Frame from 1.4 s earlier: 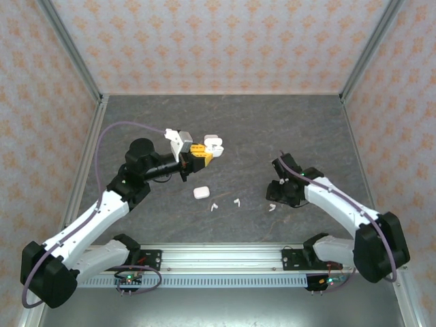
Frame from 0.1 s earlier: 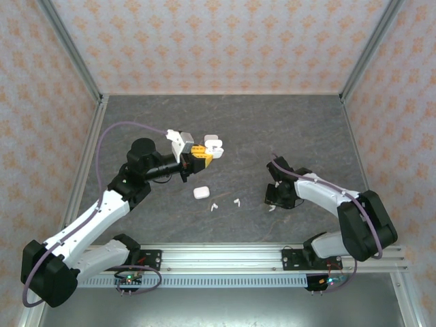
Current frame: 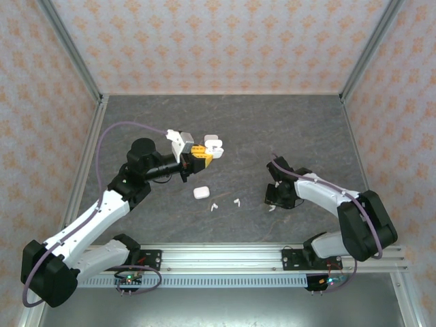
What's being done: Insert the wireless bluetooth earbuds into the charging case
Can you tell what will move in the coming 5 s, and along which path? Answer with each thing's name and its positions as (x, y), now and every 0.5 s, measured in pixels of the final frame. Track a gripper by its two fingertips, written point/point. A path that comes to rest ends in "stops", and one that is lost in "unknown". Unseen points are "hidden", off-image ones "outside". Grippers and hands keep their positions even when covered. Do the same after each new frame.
white earbud: (272, 207) (273, 208) (274, 208) (271, 204) (254, 179) (236, 155) (225, 142) stops
robot's left gripper: (210, 153)/(211, 155) (210, 153)/(211, 155) (210, 153)/(211, 155) (210, 153)/(211, 155) (211, 150)/(213, 153) (213, 146)/(215, 148) stops
robot's right gripper: (270, 202)/(277, 204) (270, 202)/(277, 204) (270, 203)/(278, 205) (272, 205)/(277, 206) (264, 176)/(269, 177) (246, 143)/(250, 142) (229, 132)/(233, 130) (226, 135)/(230, 133) (225, 138)/(229, 136) (222, 141)/(228, 138) (226, 133)/(240, 128)

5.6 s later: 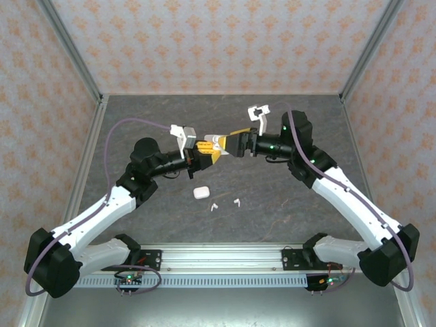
white charging case: (221, 144) (221, 146) (220, 146) (214, 149) (207, 161) (205, 167) (205, 171) hidden hidden hidden hidden
robot's left gripper: (218, 148)/(219, 151) (218, 148)/(219, 151) (217, 149)/(218, 151) (208, 147)/(210, 148) (205, 163)/(207, 163) (202, 170)/(206, 169) (195, 171)/(203, 169) (173, 146)/(184, 142) (157, 154)/(168, 145) (149, 155)/(159, 145) (148, 157)/(159, 147)
robot's right gripper: (220, 141)/(231, 136) (217, 142)/(227, 136) (227, 141)/(240, 134) (252, 131)/(274, 129) (252, 132)/(275, 132) (252, 132)/(275, 132) (250, 137)/(273, 138) (226, 165)/(246, 151) (206, 190)/(210, 167) (204, 197)/(203, 178) (203, 200)/(202, 186)

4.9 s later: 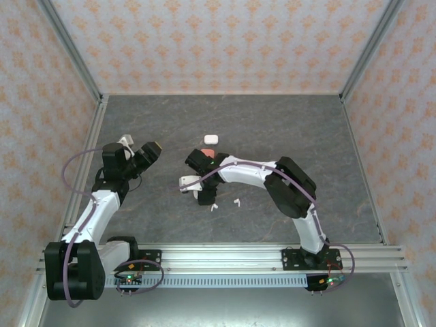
white charging case: (201, 193) (201, 190) (203, 176) hidden hidden hidden hidden (209, 152) stops
robot's left gripper: (148, 157)/(159, 147) (149, 159)/(160, 150) (162, 150)/(171, 145) (190, 149)/(197, 149) (200, 152)/(205, 153) (203, 154)/(206, 155) (204, 155)/(206, 155) (206, 155)/(207, 157) (209, 158)/(210, 160) stops
robot's right gripper: (203, 200)/(202, 185) (203, 197)/(203, 188) (206, 166)/(209, 156) (206, 155)/(209, 145) (206, 156)/(209, 146) (205, 157)/(208, 147) (207, 161)/(213, 144) (222, 153)/(235, 133) (220, 151)/(232, 132) (218, 144)/(232, 126) (219, 142)/(234, 126)

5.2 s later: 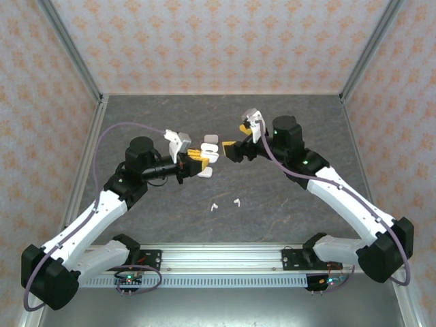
white charging case: (209, 153) (193, 150) (192, 149) (190, 148) (190, 148) (190, 148) (193, 149) (201, 155) (206, 159) stops
white earbud: (214, 206) (214, 206) (214, 206) (214, 206) (214, 206) (212, 200) (216, 176) (215, 153) (208, 151) (206, 155) (205, 156)
robot's left gripper: (206, 157)/(208, 159) (190, 154)/(193, 156) (188, 152)/(190, 155) (188, 152)/(190, 155) (188, 153)/(190, 155) (188, 153)/(190, 155) (188, 153)/(191, 155) (198, 159)/(200, 161) (203, 163)/(205, 165) stops
robot's right gripper: (224, 143)/(240, 129) (227, 169)/(241, 163) (215, 195)/(226, 191) (211, 204)/(221, 201) (211, 206)/(218, 203) (213, 207)/(217, 206) (218, 181)/(221, 179) (220, 151)/(224, 147) (211, 151)/(214, 147) (206, 158)/(209, 153) (205, 159)/(208, 154)

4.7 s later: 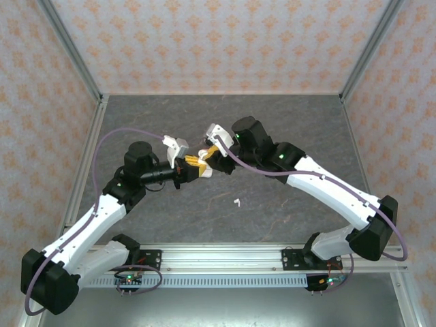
white charging case: (206, 159) (206, 159) (206, 158) (206, 156) (204, 154) (200, 152) (199, 152) (198, 151) (197, 151) (196, 150) (196, 146)
white earbud: (205, 156) (205, 157) (204, 157) (203, 156) (200, 154) (196, 153) (195, 153) (194, 153) (193, 152) (192, 151) (191, 148)
robot's left gripper: (204, 163)/(205, 166) (204, 163)/(205, 166) (204, 162)/(206, 165) (204, 159)/(206, 162) (202, 158)/(204, 161) (197, 156)/(199, 159) (196, 156)/(198, 159) (195, 156)/(197, 159) (194, 156)/(196, 159) (194, 155)/(196, 158) (193, 152)/(196, 155)
robot's right gripper: (206, 158)/(208, 154) (205, 159)/(208, 153) (205, 159)/(208, 152) (201, 159)/(205, 151) (205, 143)/(213, 132) (234, 164)/(246, 160) (233, 193)/(243, 190) (231, 200)/(240, 197) (233, 202)/(239, 199) (235, 201)/(239, 199) (230, 162)/(234, 161)

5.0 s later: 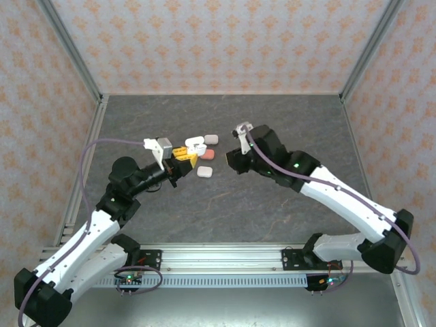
white charging case: (196, 146) (200, 147) (200, 147) (200, 147) (201, 148) (201, 147) (201, 145) (202, 146) (205, 148) (206, 152) (204, 166)
white earbud: hidden (210, 139) (204, 143) (204, 146) (204, 146) (205, 145) (205, 144) hidden hidden hidden hidden
robot's left gripper: (194, 151)/(196, 154) (199, 152)/(201, 154) (199, 152)/(201, 154) (199, 151)/(201, 154) (199, 151)/(201, 154) (199, 150)/(201, 153) (199, 150)/(201, 152) (202, 153)/(203, 156) (203, 152)/(205, 154) (204, 153)/(206, 156) (199, 170)/(201, 171)
robot's right gripper: (229, 155)/(233, 153) (213, 132)/(217, 129) (206, 136)/(210, 133) (205, 141)/(209, 138) (204, 143)/(208, 139) (202, 142)/(210, 137) (212, 132)/(230, 124) (199, 145)/(212, 138) (199, 145)/(207, 139) (207, 145)/(218, 135) (232, 131)/(256, 125)

